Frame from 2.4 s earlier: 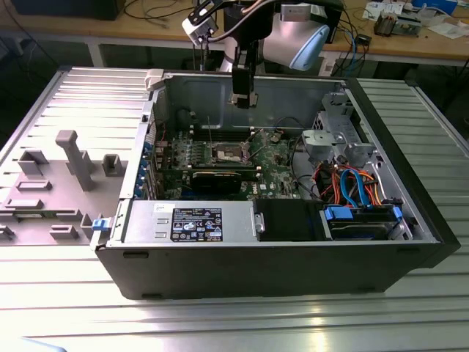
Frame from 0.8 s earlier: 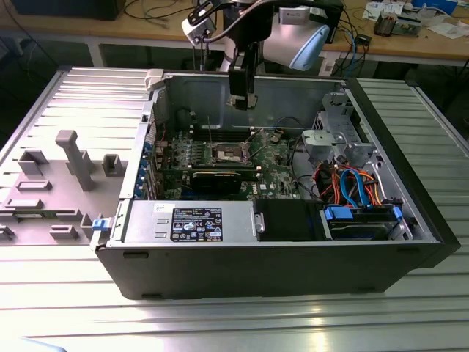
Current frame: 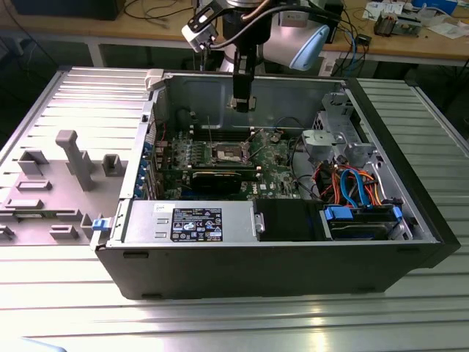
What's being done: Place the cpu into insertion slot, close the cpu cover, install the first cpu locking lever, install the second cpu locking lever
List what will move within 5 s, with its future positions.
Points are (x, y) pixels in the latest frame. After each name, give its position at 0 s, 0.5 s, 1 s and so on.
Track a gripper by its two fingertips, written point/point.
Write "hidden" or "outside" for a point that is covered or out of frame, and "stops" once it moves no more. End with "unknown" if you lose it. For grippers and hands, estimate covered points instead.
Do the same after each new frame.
silver square CPU: (242, 103) (242, 104) (242, 104) (242, 104) (242, 106) (241, 109) (241, 111) (241, 111) (241, 112) stops
gripper: (242, 111)/(245, 97) (242, 111)/(244, 97) (242, 111)/(244, 97) (242, 111)/(244, 97) (242, 114)/(244, 100) (241, 117)/(243, 103) (241, 118)/(243, 104) (241, 119)/(243, 105) (241, 120)/(243, 106) stops

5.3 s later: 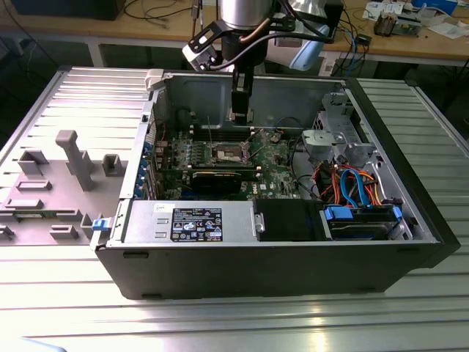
silver square CPU: (240, 116) (240, 117) (239, 119) (239, 120) (239, 121) (238, 123) (238, 125) (238, 125) (238, 125) (238, 126) (238, 130)
gripper: (240, 124)/(243, 110) (240, 125)/(242, 112) (240, 127)/(242, 113) (240, 128)/(242, 114) (239, 129)/(242, 115) (239, 131)/(241, 117) (239, 133)/(241, 119) (239, 133)/(241, 119) (239, 133)/(241, 119) (239, 134)/(241, 120) (238, 138)/(240, 124)

